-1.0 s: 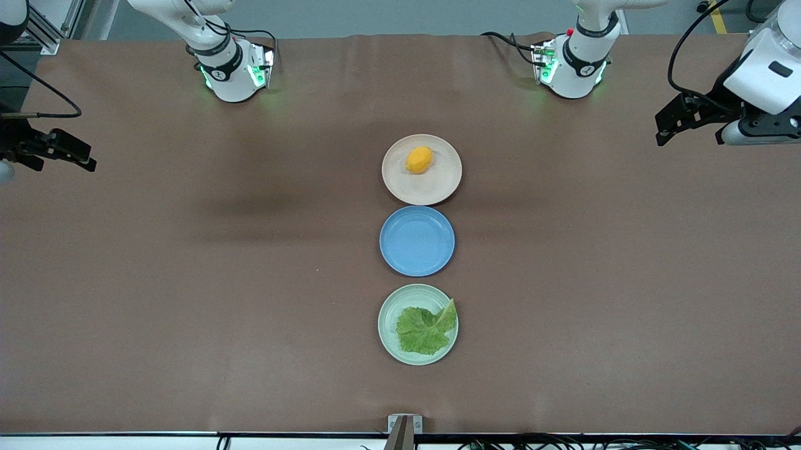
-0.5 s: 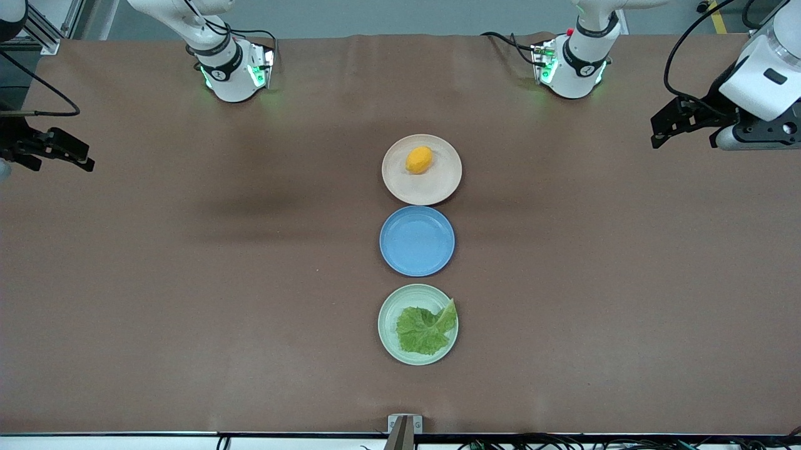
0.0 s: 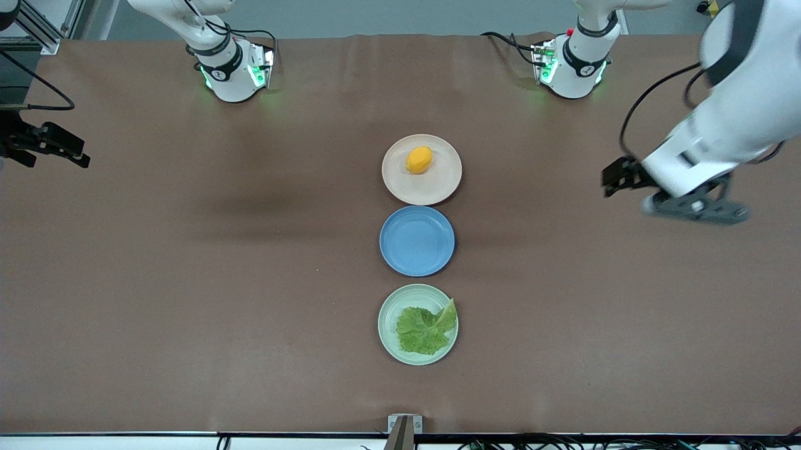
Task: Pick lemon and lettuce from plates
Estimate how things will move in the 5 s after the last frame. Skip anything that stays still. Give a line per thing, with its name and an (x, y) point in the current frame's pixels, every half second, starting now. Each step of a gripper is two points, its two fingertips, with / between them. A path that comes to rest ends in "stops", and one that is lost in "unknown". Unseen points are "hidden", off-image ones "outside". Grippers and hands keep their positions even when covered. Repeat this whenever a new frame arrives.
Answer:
yellow lemon: (419, 159) (419, 159) (419, 159) (419, 159) (419, 159) (419, 159) (419, 160) (398, 172) (315, 214) (233, 256) (215, 269)
green lettuce leaf: (425, 329) (425, 329) (425, 329) (425, 329) (425, 329) (428, 329) (468, 335) (513, 333) (574, 309) (591, 302) (592, 301)
robot's left gripper: (611, 191)/(661, 197) (508, 256)/(550, 271) (439, 298)/(473, 316) (425, 305)/(450, 322) (431, 313)/(447, 327) (436, 318)/(442, 323) (443, 330)/(444, 331) (545, 315)/(546, 316) (605, 291)/(607, 292) (605, 289)/(630, 298) (663, 253)/(713, 260)
robot's right gripper: (37, 163)/(87, 164) (65, 166)/(113, 165) (206, 162)/(247, 171) (358, 155)/(390, 169) (391, 151)/(415, 171) (404, 155)/(422, 176) (410, 157)/(424, 173) (404, 163)/(418, 174) (314, 212)/(335, 218) (209, 268)/(231, 268) (204, 276)/(224, 275)

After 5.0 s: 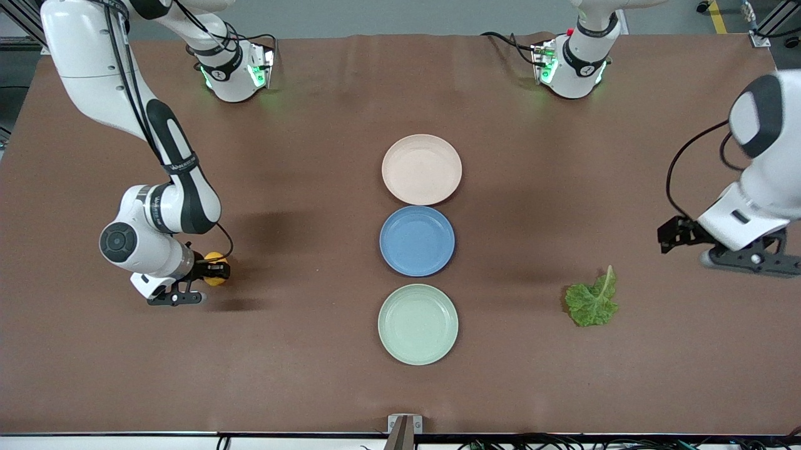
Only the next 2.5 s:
robot's left gripper: (665, 250)/(715, 256) (676, 196)/(729, 198) (663, 155)/(716, 156) (657, 154)/(711, 155) (663, 156)/(717, 156) (663, 157)/(717, 157)
robot's right gripper: (204, 276)/(224, 275) (200, 280)/(229, 278) (148, 270)/(186, 268) (83, 236)/(127, 237) (68, 230)/(113, 232) (52, 212)/(98, 214)

